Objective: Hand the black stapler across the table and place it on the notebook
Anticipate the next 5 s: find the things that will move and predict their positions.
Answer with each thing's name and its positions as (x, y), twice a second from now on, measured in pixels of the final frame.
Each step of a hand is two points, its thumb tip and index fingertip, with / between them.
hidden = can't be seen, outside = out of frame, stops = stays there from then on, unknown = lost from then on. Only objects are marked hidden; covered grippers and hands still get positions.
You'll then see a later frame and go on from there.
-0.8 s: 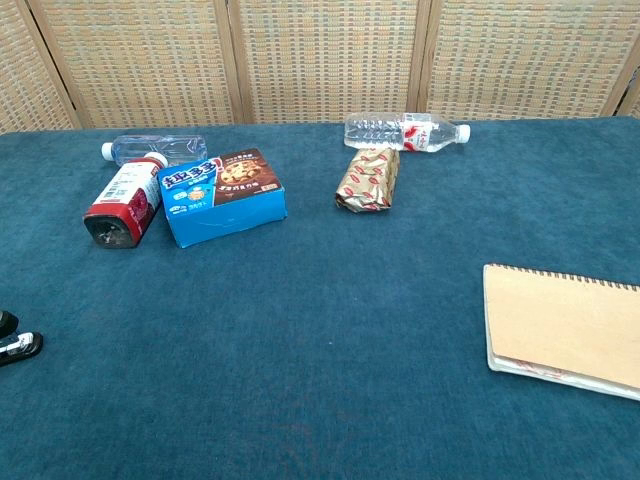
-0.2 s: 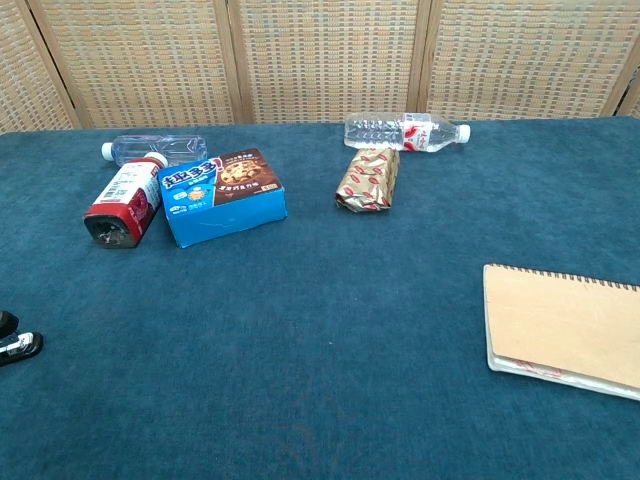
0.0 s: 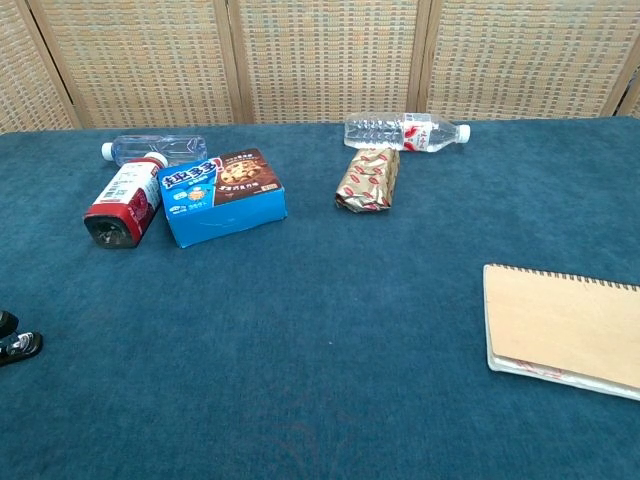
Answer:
black stapler: (10, 340) (10, 337) (14, 296) (165, 235) (312, 260) (341, 274) (350, 281) stops
left robot hand: outside outside outside (182, 247)/(188, 198) (306, 275)/(312, 240) (322, 283)/(350, 218) (286, 250)/(331, 154) (191, 149)/(230, 42) outside outside outside
right robot hand: outside outside outside outside outside outside outside outside outside (449, 257)/(352, 164) (364, 275)/(304, 193)

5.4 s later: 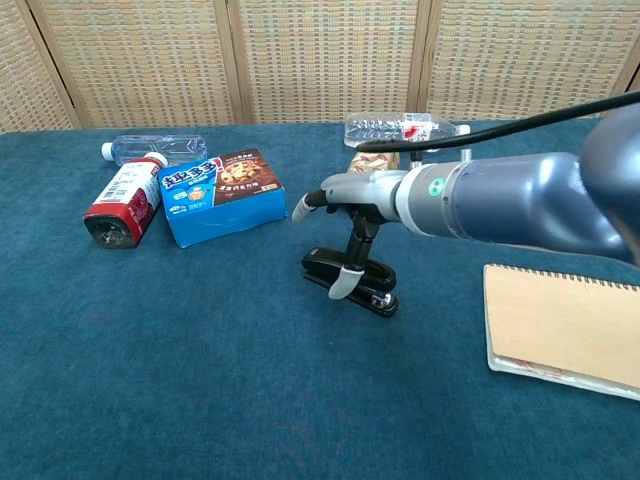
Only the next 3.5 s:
black stapler: (350, 281) (350, 278) (354, 259) (378, 214) (516, 251) (549, 287) (551, 300) (551, 301)
right robot hand: (331, 297)/(294, 220) (347, 298)/(316, 233) (351, 269)/(338, 236) (376, 223)/(363, 189) (513, 262)/(498, 225) (571, 316)/(527, 259) (607, 329)/(543, 248) outside

